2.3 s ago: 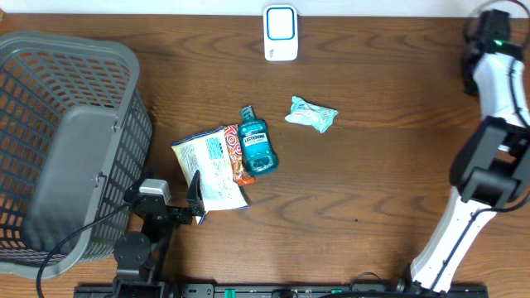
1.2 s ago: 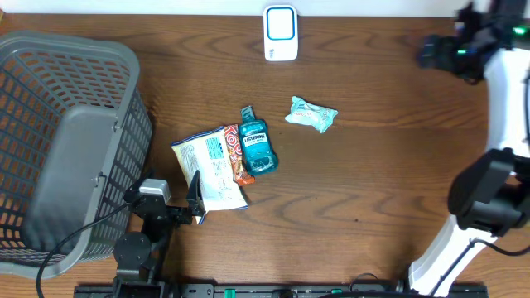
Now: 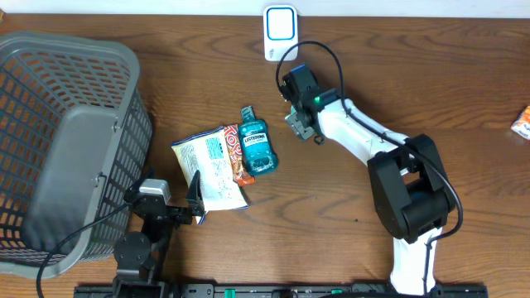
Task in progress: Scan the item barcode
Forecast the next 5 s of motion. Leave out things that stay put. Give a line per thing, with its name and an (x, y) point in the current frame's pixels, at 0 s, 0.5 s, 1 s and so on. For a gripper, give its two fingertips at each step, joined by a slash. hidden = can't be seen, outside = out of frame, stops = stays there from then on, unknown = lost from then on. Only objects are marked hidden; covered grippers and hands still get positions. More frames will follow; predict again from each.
mint green packet: (311, 114) (306, 119) (297, 127) (293, 123) (288, 106) (283, 69) (277, 32) (273, 11) (274, 3) hidden (480, 68)
robot's right gripper: (303, 123)/(324, 107) (315, 120)/(315, 119) (296, 134)/(296, 134) (288, 131)/(288, 131) (287, 128)/(287, 129) (283, 109)/(284, 109) (277, 47)/(277, 47) (272, 23)/(273, 23) (284, 16)/(284, 16) (342, 25)/(343, 25) (474, 51)/(475, 51)

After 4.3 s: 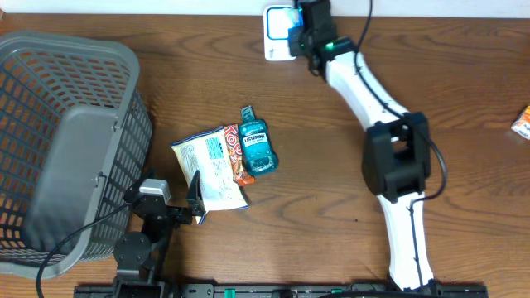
mint green packet: hidden hidden (494, 87) (513, 118) (509, 122) stops
blue Listerine mouthwash bottle: (257, 143) (257, 143) (257, 143) (257, 143) (257, 143) (257, 143) (257, 143) (257, 143) (257, 142) (261, 137) (268, 134)
robot's right gripper: (305, 30)/(306, 30) (428, 33)/(429, 33) (509, 95)/(509, 95) (508, 113)/outside (485, 51)/(522, 78) (341, 57)/(381, 68) (259, 117)/(294, 112) (245, 140)/(274, 129) (247, 149)/(265, 139) (262, 138)/(268, 135) (269, 135)/(275, 131)

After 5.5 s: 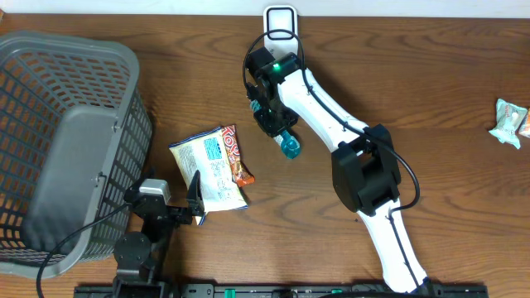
robot's right gripper: (273, 133)/(279, 129) (270, 138)/(281, 131) (266, 141)/(281, 131) (263, 133)/(278, 123) (266, 130)/(282, 120) (266, 120)/(301, 96) (293, 121)/(336, 95) (289, 142)/(327, 123) (275, 149)/(308, 129) (267, 150)/(296, 128) (272, 146)/(291, 131)

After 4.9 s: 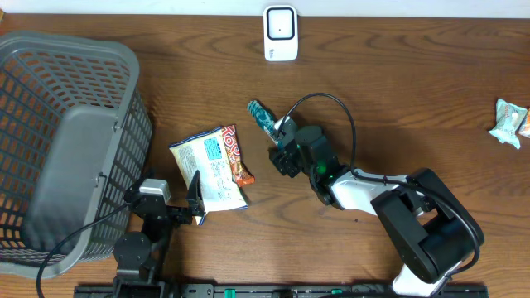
blue Listerine mouthwash bottle: (273, 130) (275, 124) (276, 130) (275, 177) (273, 174) (272, 108) (277, 50) (285, 27) (300, 14) (357, 32) (449, 76)
robot's right gripper: (270, 148)/(292, 130) (278, 141)/(285, 136) (287, 141)/(295, 135) (281, 199)/(286, 194) (286, 192)/(293, 186) (279, 123)/(288, 116) (280, 63)/(289, 55) (286, 37)/(292, 28) (290, 32)/(295, 23) (350, 30)/(356, 23) (447, 79)/(456, 73)

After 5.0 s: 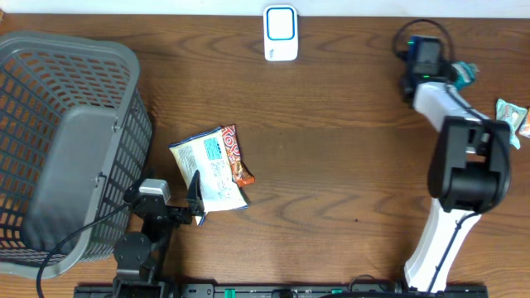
blue Listerine mouthwash bottle: (449, 76) (485, 103) stops
red-orange candy bar: (235, 156) (235, 156) (235, 156) (235, 156) (237, 155) (256, 149) (275, 145) (275, 145) (275, 145) (272, 146) (276, 149)
robot's right gripper: (447, 79)/(456, 73) (475, 114)/(496, 113) (428, 60)/(467, 70) (257, 83)/(287, 81) (226, 147)/(246, 142) (261, 147)/(261, 147) (270, 127)/(291, 121) (264, 144)/(282, 136) (263, 147)/(288, 134) (257, 148)/(278, 134) (266, 152)/(274, 145)

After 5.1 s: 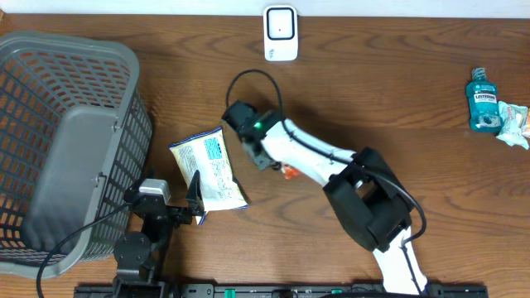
red-orange candy bar: (277, 150) (283, 155) (289, 160) (294, 165) (293, 169) (290, 209) (291, 220) (288, 176) (298, 107) (304, 57) (297, 40)
robot's right gripper: (273, 154)/(282, 148) (291, 160)/(291, 160) (292, 166)/(292, 166) (290, 169)/(290, 169) (290, 170)/(290, 170) (287, 216)/(287, 216) (288, 236)/(288, 236) (288, 181)/(288, 181) (293, 105)/(293, 105) (301, 51)/(301, 51) (293, 34)/(293, 34)

